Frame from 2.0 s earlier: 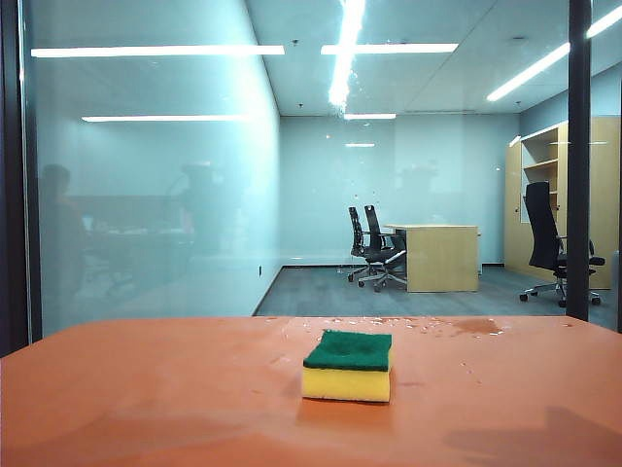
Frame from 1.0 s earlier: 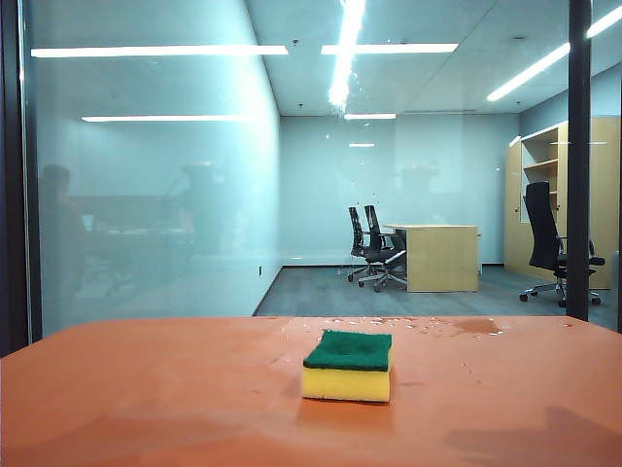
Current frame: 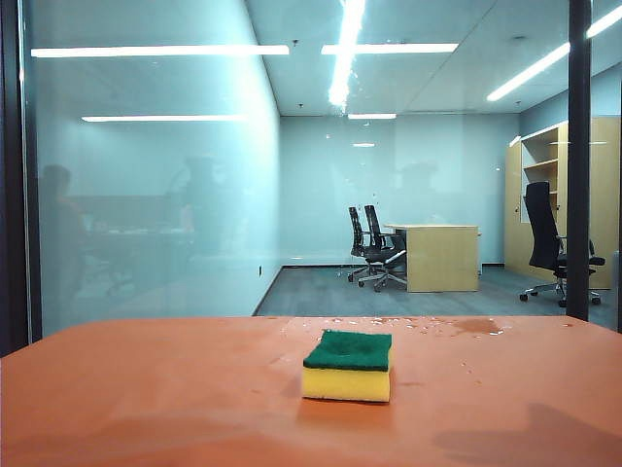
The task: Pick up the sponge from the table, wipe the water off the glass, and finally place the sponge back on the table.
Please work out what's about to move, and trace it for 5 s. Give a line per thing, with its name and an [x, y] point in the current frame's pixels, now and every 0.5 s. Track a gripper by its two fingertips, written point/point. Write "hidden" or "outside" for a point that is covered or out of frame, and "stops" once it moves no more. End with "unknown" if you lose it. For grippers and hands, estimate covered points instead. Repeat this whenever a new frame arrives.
green and yellow sponge: [348, 366] [348, 366] [348, 366] [348, 366] [348, 366] [348, 366] [348, 366] [347, 366] [350, 361] [343, 321] [341, 282]
robot's left gripper: outside outside outside outside [20, 23]/outside [39, 46]/[59, 3] [44, 66]/[65, 26] [52, 55]/[69, 11] [40, 98]/[58, 51] [33, 114]/[51, 66] [17, 137]/[41, 107]
robot's right gripper: outside outside outside [546, 64]/[578, 95] [435, 202]/[486, 254] [390, 289]/[440, 333] [344, 321]/[395, 356] [350, 355]/[382, 374] [368, 359]/[370, 360] [359, 335]/[361, 336] [354, 275]/[356, 275]

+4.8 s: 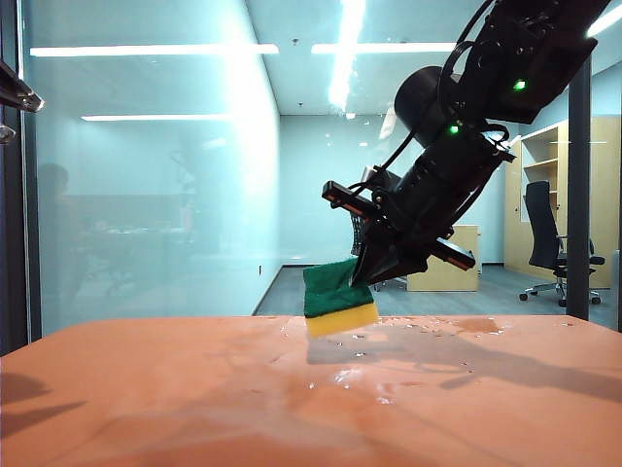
green and yellow sponge: [339, 297] [345, 249] [357, 193] [353, 153] [340, 171] [345, 239] [360, 246] [372, 193] [372, 160] [366, 204] [359, 253]
robot's left gripper: [13, 138]/[38, 106] [29, 112]/[52, 88] [33, 100]/[56, 77] stops
robot's right gripper: [352, 285]/[354, 286] [354, 240]/[356, 240] [391, 178]/[393, 178] [363, 144]/[364, 145] [354, 158]/[356, 158] [353, 235]/[354, 235] [369, 251]/[371, 251] [384, 170]/[385, 170] [386, 142]/[387, 142] [371, 214]/[372, 214] [368, 243]/[369, 243]

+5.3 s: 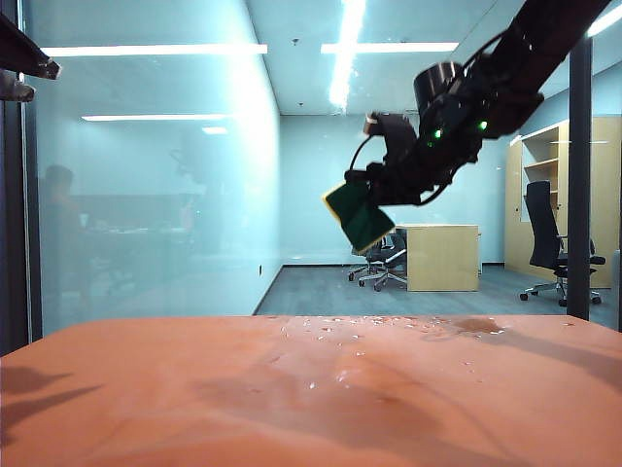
green and yellow sponge: [358, 214] [369, 152] [389, 116] [388, 137] [377, 207] [371, 225] [370, 206] [387, 162] [435, 154] [444, 198] [406, 279]
robot's right gripper: [369, 201]/[370, 201] [386, 135]/[387, 135] [405, 100]/[406, 100] [396, 113]/[397, 113] [387, 198]/[389, 198] [378, 223]/[380, 223] [377, 200]/[378, 200] [389, 143]/[391, 143] [452, 137]/[454, 137] [473, 188]/[474, 189] [426, 241]/[428, 243]

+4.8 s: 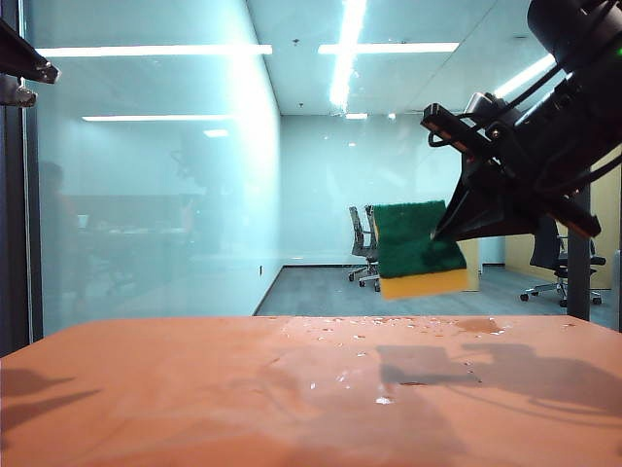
green and yellow sponge: [419, 250] [389, 320] [379, 370] [368, 364] [371, 369] stops
robot's left gripper: [36, 101]/[56, 78] [36, 103]/[56, 79] [35, 104]/[55, 80] [34, 108]/[54, 84] [33, 110]/[53, 85] [12, 95]/[41, 83] outside/[23, 58] outside outside outside outside
robot's right gripper: [438, 235]/[440, 236] [408, 305]/[410, 306] [391, 348]/[405, 362] [369, 309]/[393, 335] [412, 263]/[433, 283] [535, 141]/[537, 141] outside outside outside outside outside

